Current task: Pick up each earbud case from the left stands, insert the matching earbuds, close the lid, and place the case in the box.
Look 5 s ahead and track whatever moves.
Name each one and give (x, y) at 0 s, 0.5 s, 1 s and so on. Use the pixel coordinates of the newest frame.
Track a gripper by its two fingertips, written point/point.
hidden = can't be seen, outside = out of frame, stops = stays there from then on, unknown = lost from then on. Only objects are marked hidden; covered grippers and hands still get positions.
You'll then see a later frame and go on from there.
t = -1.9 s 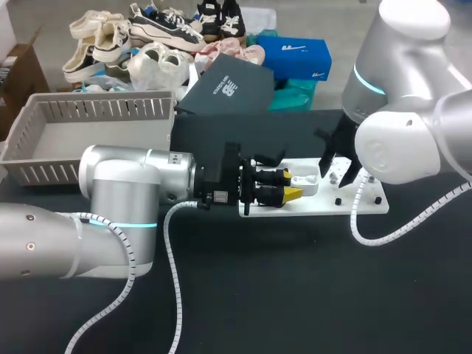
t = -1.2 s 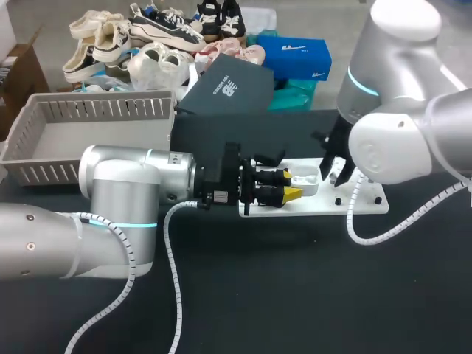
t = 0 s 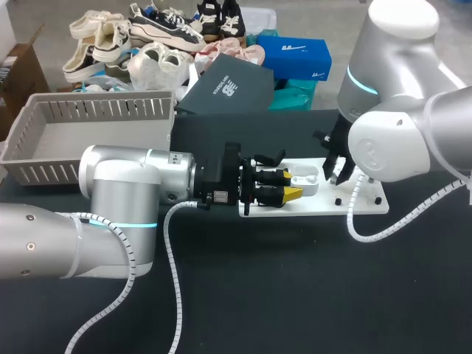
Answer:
white earbud: (335, 175) (336, 175) (348, 161) (353, 157) (340, 161) (317, 167) (303, 171) (300, 173) stops
robot's right gripper: (331, 180)/(338, 183) (333, 177)/(340, 181) (346, 163)/(352, 167) (355, 157)/(363, 160) (334, 165)/(343, 167) (308, 170)/(316, 171) (300, 173)/(308, 174) (297, 174)/(305, 175) stops

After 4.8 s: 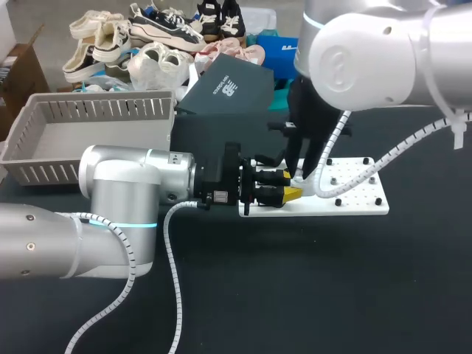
white earbud case: (303, 182) (303, 182) (303, 182) (303, 182) (303, 182) (303, 183) (304, 184) (304, 184) (268, 163) (217, 156) (173, 139)
robot's left gripper: (301, 183)/(301, 192) (300, 183)/(301, 192) (301, 183)/(301, 192) (301, 183)/(301, 192) (301, 183)/(301, 192) (301, 183)/(301, 192) (301, 183)/(301, 192) (300, 183)/(301, 192) (265, 162)/(266, 171) (215, 155)/(218, 164) (157, 142)/(162, 150)
robot's right gripper: (295, 176)/(303, 177) (295, 177)/(303, 178) (289, 177)/(307, 178) (292, 161)/(323, 164) (308, 154)/(354, 166) (312, 166)/(358, 175) (315, 173)/(362, 180) (324, 154)/(371, 166) (349, 160)/(396, 171) (353, 161)/(400, 173) (353, 161)/(400, 173)

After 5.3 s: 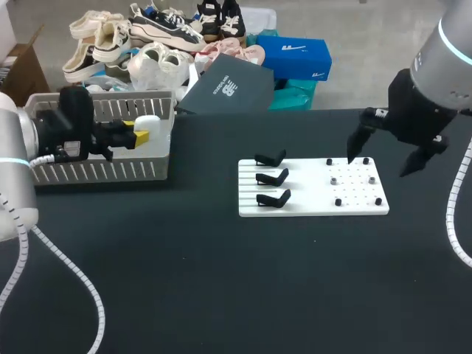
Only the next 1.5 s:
white earbud case: (147, 128) (145, 136) (142, 144) (140, 149)
robot's left gripper: (141, 130)/(147, 136) (123, 127)/(131, 131) (124, 127)/(139, 133) (149, 119)/(178, 139)

